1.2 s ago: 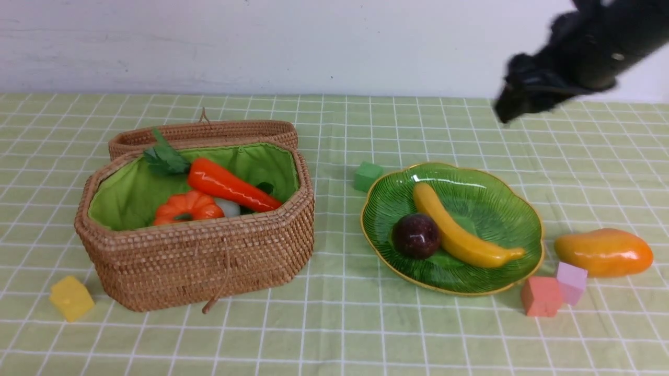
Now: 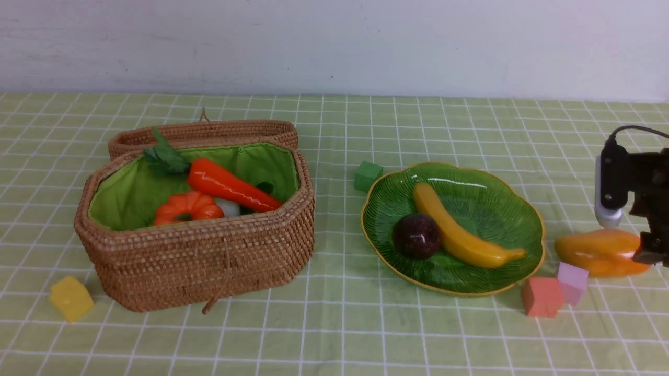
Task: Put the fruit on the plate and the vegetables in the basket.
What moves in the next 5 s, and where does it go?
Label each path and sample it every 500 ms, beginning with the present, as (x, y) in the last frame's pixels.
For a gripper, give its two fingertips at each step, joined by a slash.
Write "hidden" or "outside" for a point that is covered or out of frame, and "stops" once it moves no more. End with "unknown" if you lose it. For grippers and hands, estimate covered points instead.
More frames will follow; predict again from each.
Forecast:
orange mango: (604, 253) (609, 257) (616, 261) (627, 240) (599, 193) (523, 174) (489, 194) (479, 205) stops
robot's right gripper: (643, 264)/(640, 220) (608, 279)/(600, 237) (611, 295)/(603, 257) (616, 273)/(618, 236) (621, 218)/(639, 181) (480, 205)/(498, 167) (467, 216)/(487, 184) (463, 197)/(496, 166) (611, 135)/(614, 134) outside outside

